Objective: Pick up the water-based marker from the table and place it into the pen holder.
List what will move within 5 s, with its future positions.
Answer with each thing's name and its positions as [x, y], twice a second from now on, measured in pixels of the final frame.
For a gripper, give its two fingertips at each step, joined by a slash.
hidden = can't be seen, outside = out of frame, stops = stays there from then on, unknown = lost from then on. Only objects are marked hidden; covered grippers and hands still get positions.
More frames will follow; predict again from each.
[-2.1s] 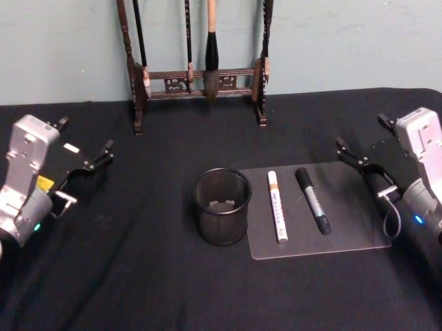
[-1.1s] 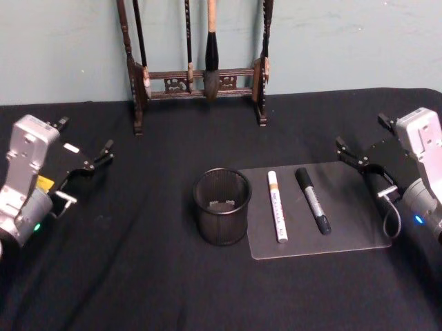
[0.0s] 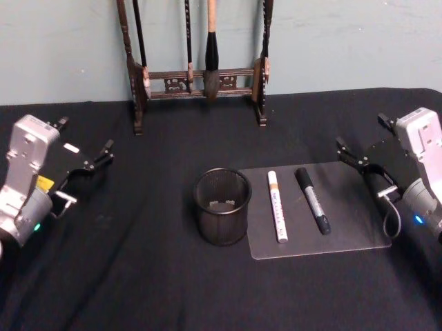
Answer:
robot's right gripper: [341, 144]/[382, 121] [341, 144]/[381, 121] [324, 152]/[361, 130] [307, 174]/[341, 152] [299, 185]/[333, 165] [293, 192]/[326, 172] [293, 198]/[326, 178] [293, 201]/[325, 181] [293, 204]/[324, 184] [294, 202]/[323, 185] [301, 198]/[316, 189]

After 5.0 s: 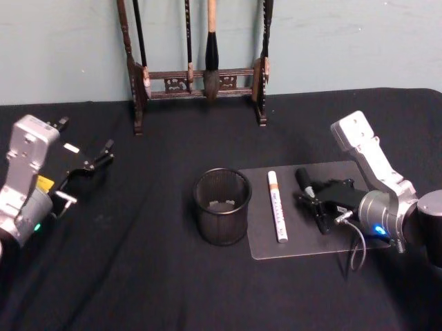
black marker: [313, 201] [313, 196] [306, 179] [286, 145] [263, 120] [231, 131] [217, 143] [207, 157] [209, 173] [211, 189] [212, 195]
robot's right gripper: [301, 198]/[316, 189] [305, 196]/[312, 191] [306, 171]/[313, 166] [294, 125]/[302, 119] [251, 115]/[259, 108] [218, 130]/[226, 123] [207, 142]/[214, 135] [198, 155]/[204, 149] [191, 169]/[197, 162] [191, 170]/[197, 163] [183, 175]/[202, 155]

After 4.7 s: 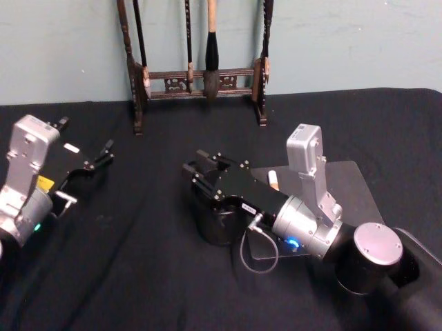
robot's right gripper: [188, 171]/[199, 160] [180, 178]/[205, 153] [187, 175]/[217, 146] [238, 157]/[272, 134] [266, 176]/[300, 155] [263, 194]/[297, 174] [261, 203]/[294, 182] [260, 205]/[293, 186] [259, 208]/[292, 189] stops

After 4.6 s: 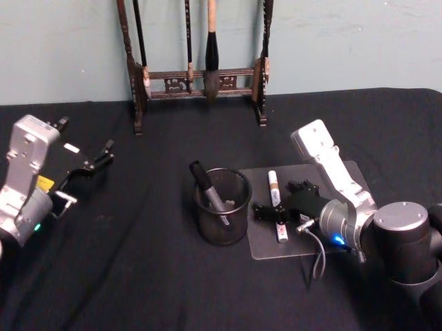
white marker with orange band: [278, 206] [279, 206] [280, 206] [280, 201] [279, 188] [271, 169] [249, 145] [227, 141] [213, 150] [210, 157] [218, 186]
robot's right gripper: [259, 209]/[291, 189] [260, 207]/[290, 189] [267, 203]/[282, 194] [273, 200]/[279, 197] [272, 197]/[278, 193] [266, 160]/[272, 156] [242, 137]/[248, 132] [219, 136]/[225, 132] [207, 145]/[213, 141] [204, 153]/[210, 148] [202, 153]/[211, 147]

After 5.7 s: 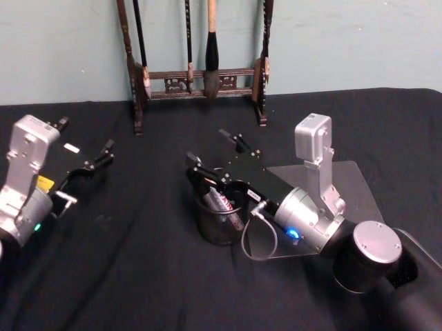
robot's right gripper: [190, 161]/[220, 139] [199, 149]/[233, 126] [259, 138]/[296, 118] [292, 155]/[330, 135] [292, 162]/[330, 142] stops

